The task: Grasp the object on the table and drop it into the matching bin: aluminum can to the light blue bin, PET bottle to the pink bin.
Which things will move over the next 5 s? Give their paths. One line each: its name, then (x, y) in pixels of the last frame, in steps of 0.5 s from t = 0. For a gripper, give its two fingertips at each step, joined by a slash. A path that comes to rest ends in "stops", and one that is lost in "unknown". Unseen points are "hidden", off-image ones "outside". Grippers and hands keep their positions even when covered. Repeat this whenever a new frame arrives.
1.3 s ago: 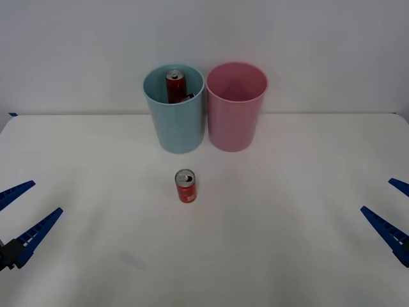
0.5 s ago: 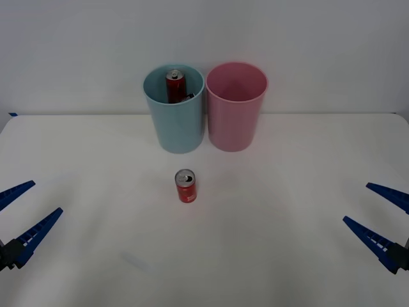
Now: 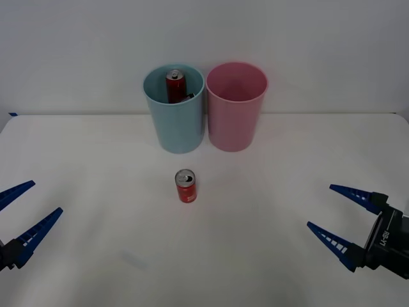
red soda can: (186, 186) (186, 186) (186, 186) (186, 186) (186, 186) (186, 186) (186, 186) (186, 187) (187, 187) (193, 185) (203, 174)
robot's right gripper: (314, 224)/(334, 190) (275, 228)/(294, 194) (245, 223)/(265, 191) (225, 216)/(244, 185) (200, 210)/(220, 180) (181, 206)/(203, 177) (172, 204)/(194, 176) (172, 197)/(188, 177) (180, 188)/(181, 186) (184, 183)/(186, 181) (193, 174)/(194, 172)

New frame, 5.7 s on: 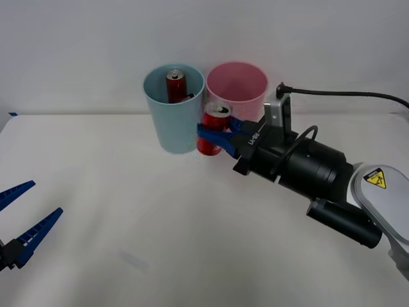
red soda can: (213, 129) (200, 100) (186, 71) (177, 67) (170, 80) (164, 93) stops
robot's right gripper: (203, 124)/(205, 122) (192, 84)/(194, 82) (176, 59)/(178, 58) (166, 52)/(168, 51) (158, 56)/(174, 49) (151, 60)/(182, 45) (169, 82)/(199, 61) (209, 121)/(238, 96) (254, 158)/(281, 128) (297, 190)/(324, 158) (324, 215)/(352, 183)

